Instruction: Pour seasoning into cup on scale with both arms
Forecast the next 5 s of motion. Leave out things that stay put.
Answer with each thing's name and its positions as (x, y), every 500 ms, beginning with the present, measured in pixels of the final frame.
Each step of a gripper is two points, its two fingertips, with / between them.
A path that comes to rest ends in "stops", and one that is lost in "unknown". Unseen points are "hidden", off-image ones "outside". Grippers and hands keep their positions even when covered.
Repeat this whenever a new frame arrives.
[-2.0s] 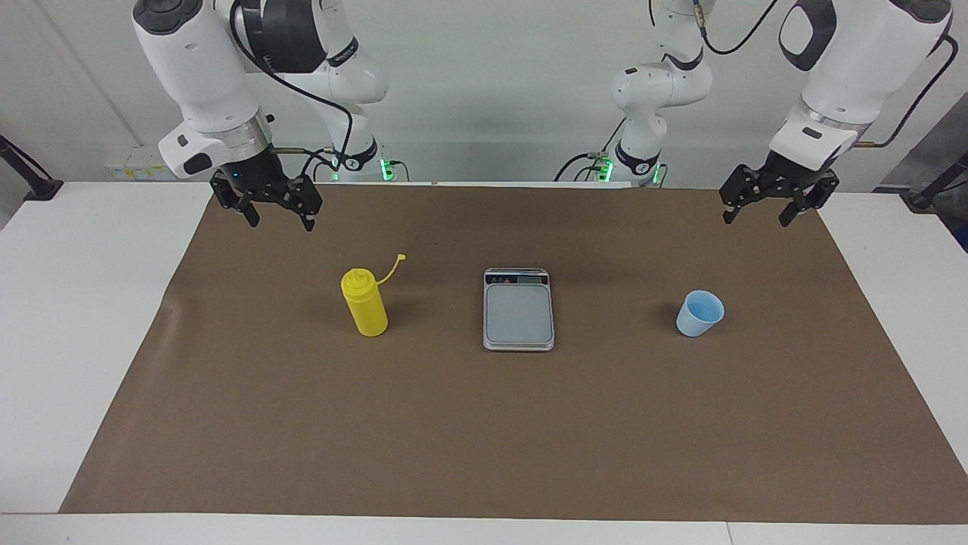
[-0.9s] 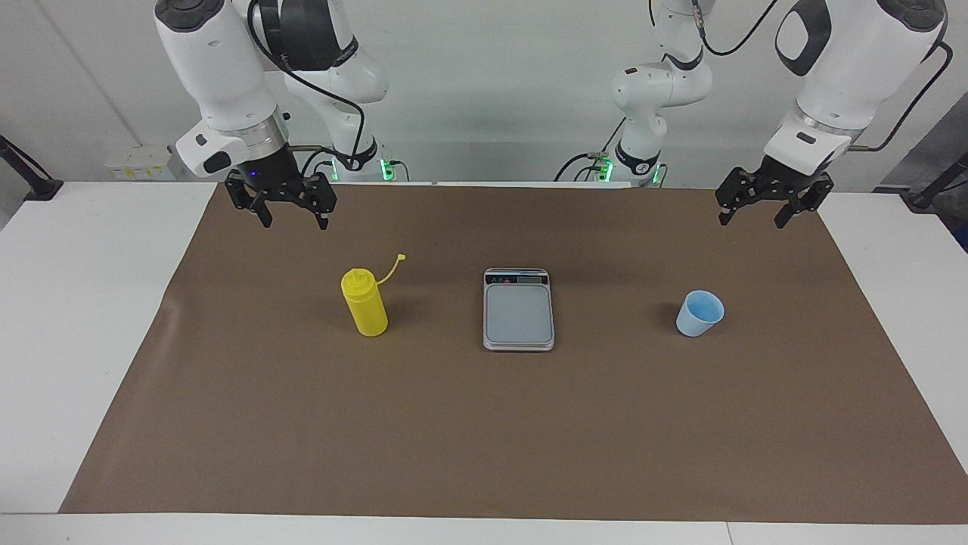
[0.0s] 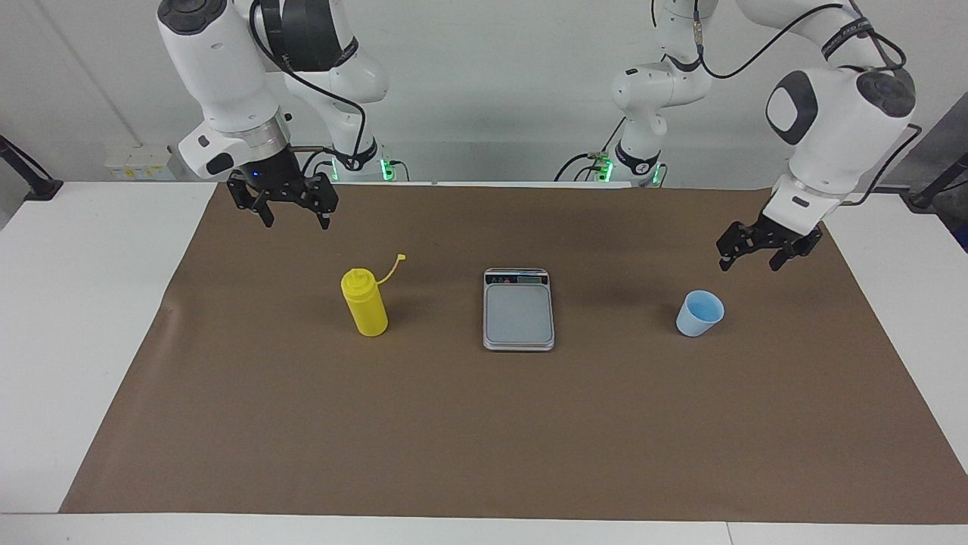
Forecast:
light blue cup: (699, 313) (699, 313) (699, 313) (699, 313) (697, 307) (705, 297) (643, 280) (567, 285) (523, 295) stops
robot's left gripper: (727, 266)/(774, 265) (721, 301)/(761, 296) (704, 305)/(741, 298) (697, 309)/(721, 304) (707, 309)/(709, 308) (728, 295)/(730, 294) (660, 280)/(662, 280) (577, 285)/(579, 285) (537, 295)/(539, 295) stops

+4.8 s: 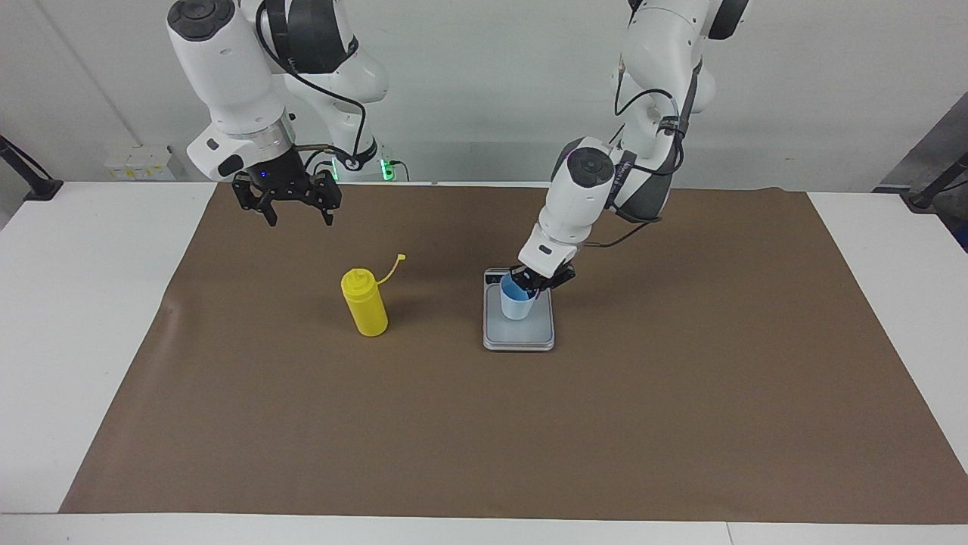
robot's left gripper: (531, 297)/(533, 296) (525, 298)/(542, 296) (558, 297)/(600, 291) (631, 283)/(677, 277) (699, 254)/(749, 251) (737, 237)/(788, 236) (737, 233)/(788, 232) (743, 220)/(796, 219) (742, 220)/(794, 219) stops
robot's right gripper: (275, 222)/(327, 222) (275, 222)/(327, 222) (275, 222)/(327, 221) (273, 222)/(326, 217) (273, 229)/(326, 215) (255, 266)/(299, 236) (277, 297)/(306, 260) (304, 313)/(330, 278) (338, 317)/(362, 282) (359, 324)/(382, 290) (374, 324)/(391, 299)

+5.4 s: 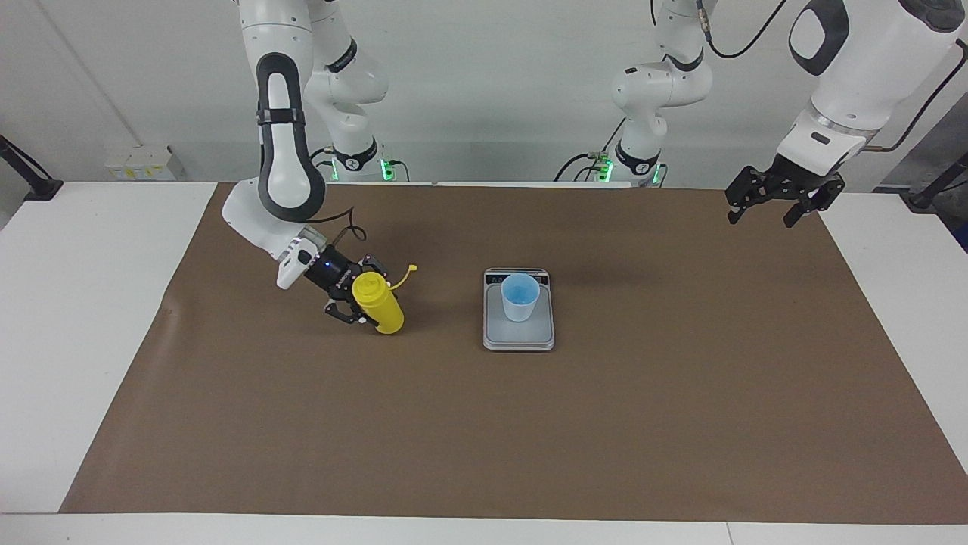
yellow squeeze bottle: (378, 303) (411, 301) (418, 300) (419, 301) (423, 296) (419, 298) (428, 303) (442, 299) (450, 293) stops
robot's right gripper: (378, 325)/(395, 301) (407, 324)/(425, 301) (407, 320)/(427, 301) (404, 321)/(424, 304) (409, 315)/(427, 299) (396, 314)/(413, 303) (408, 318)/(416, 309) (433, 312)/(431, 305) (441, 303)/(434, 298) (446, 296)/(437, 294) (449, 300)/(439, 297)

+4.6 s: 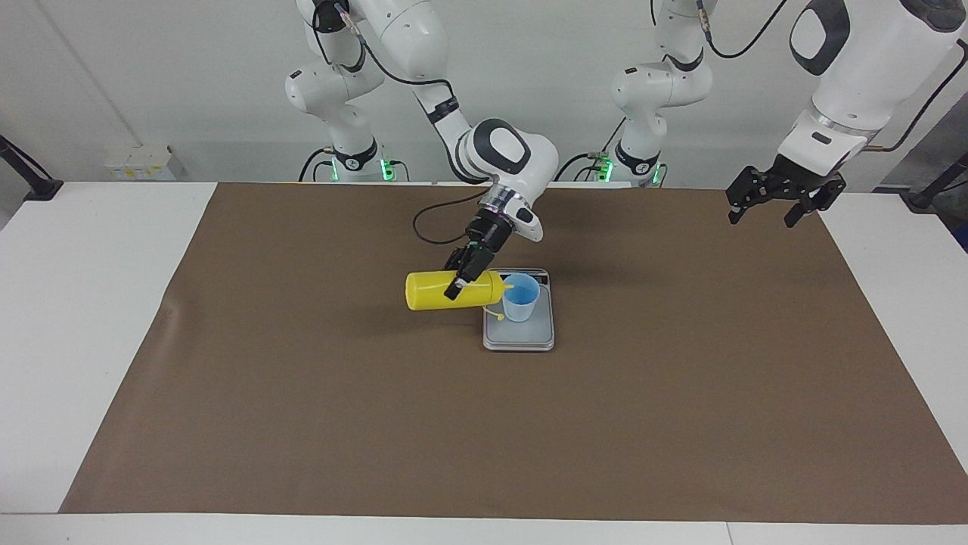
yellow squeeze bottle: (455, 289) (455, 291) (450, 291) (430, 284) (413, 279) (402, 283) (375, 290) (362, 298) (366, 307) (370, 313) (371, 316)
robot's right gripper: (449, 298)/(439, 296) (448, 300)/(439, 298) (439, 300)/(434, 298) (410, 295)/(415, 292) (392, 290)/(408, 284) (385, 299)/(403, 285) (357, 312)/(373, 291) (350, 323)/(365, 300) (361, 331)/(377, 309) (364, 336)/(387, 308) (355, 337)/(383, 305)

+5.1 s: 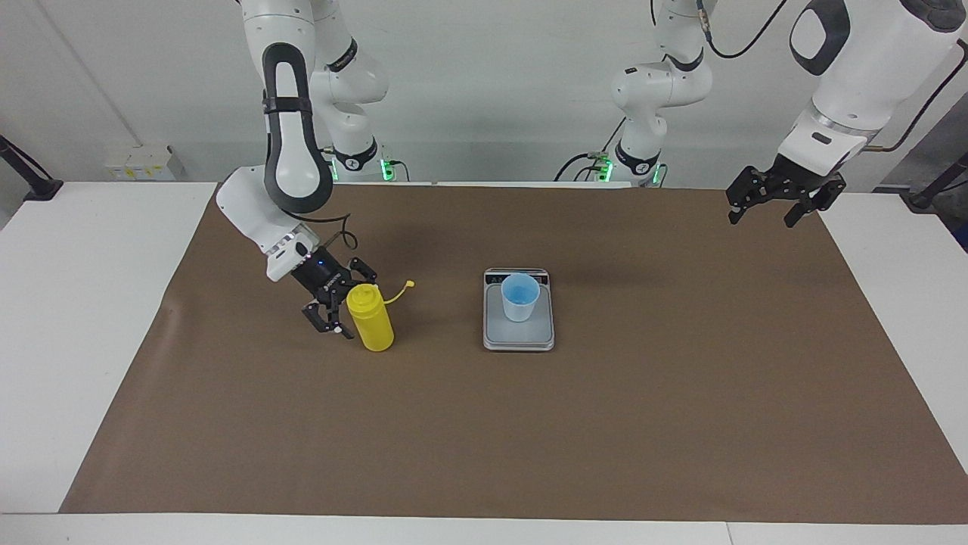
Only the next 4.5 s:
robot's right gripper: (353, 337)/(381, 305) (327, 329)/(355, 296) (292, 317)/(322, 282) (307, 303)/(342, 268) (325, 271)/(371, 244) (316, 234)/(372, 224) (284, 220)/(341, 219) (273, 224)/(329, 224) stops

